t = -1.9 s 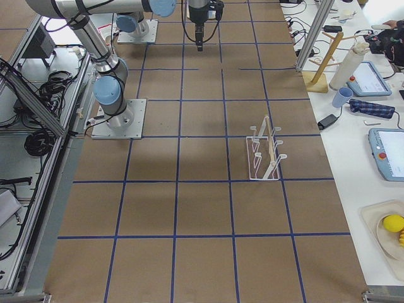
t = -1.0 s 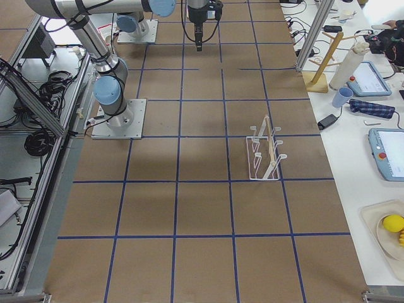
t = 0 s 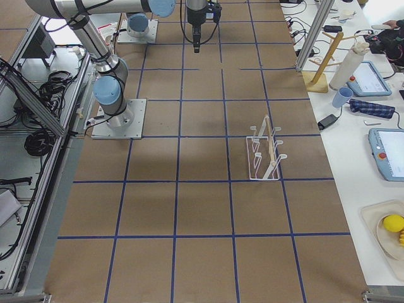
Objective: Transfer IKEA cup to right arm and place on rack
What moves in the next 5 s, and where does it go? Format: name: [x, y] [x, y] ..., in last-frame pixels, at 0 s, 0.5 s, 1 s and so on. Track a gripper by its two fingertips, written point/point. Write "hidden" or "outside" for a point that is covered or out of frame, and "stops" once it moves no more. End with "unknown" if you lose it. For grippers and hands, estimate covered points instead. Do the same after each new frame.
robot's right gripper: [197, 40]/[197, 53] [198, 40]/[197, 53] [198, 40]/[197, 53] [199, 40]/[198, 53] [198, 40]/[197, 53] [197, 40]/[196, 52] [196, 39]/[195, 52] [195, 39]/[195, 52] [195, 39]/[194, 52] [195, 38]/[194, 51] [192, 34]/[191, 47]

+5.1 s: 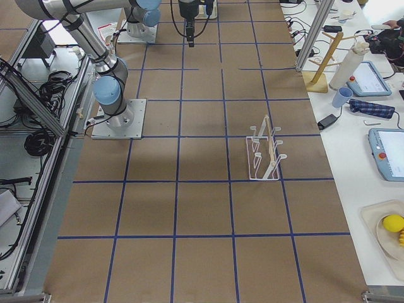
robot's right gripper: [192, 33]/[191, 46] [188, 27]/[187, 41] [190, 7]/[189, 25] outside/[199, 10] outside/[208, 2] outside outside/[211, 3] outside/[207, 1] outside outside outside

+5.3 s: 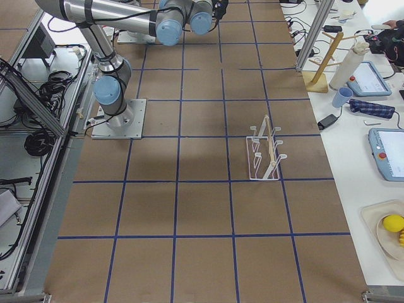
white IKEA cup: hidden hidden hidden hidden hidden [217, 52] [220, 61] [227, 77] [233, 91] [238, 102] [242, 112]
robot's left gripper: outside outside outside outside outside [203, 2]/outside [208, 1]/[208, 1] outside/[211, 0] outside stops
robot's right gripper: outside outside outside outside [221, 6]/[216, 20] [215, 32]/[213, 45] [213, 52]/[216, 63] [218, 66]/[225, 75] [226, 85]/[232, 95] [235, 100]/[239, 111] [241, 110]/[246, 121]

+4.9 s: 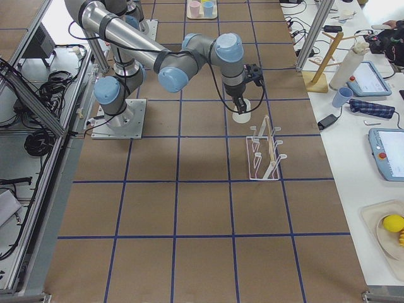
white IKEA cup: [242, 111] [247, 119] [249, 124] [250, 126] [251, 129] [251, 131] stops
robot's right gripper: [240, 109]/[245, 120] [244, 114]/[248, 125] [245, 116]/[250, 127] [245, 119]/[249, 130] [246, 121]/[250, 132] [246, 123]/[249, 134] [246, 126]/[248, 135] [245, 125]/[248, 137] [242, 113]/[246, 130] [225, 81]/[225, 98] [207, 53]/[205, 68]

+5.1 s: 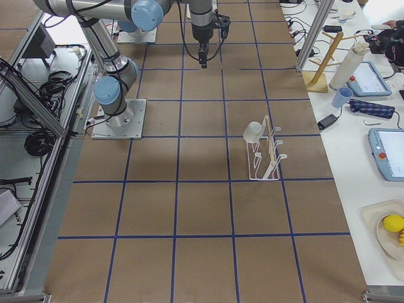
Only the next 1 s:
robot's right gripper: [205, 50]/[203, 65] [200, 39]/[199, 53] [197, 40]/[195, 53]

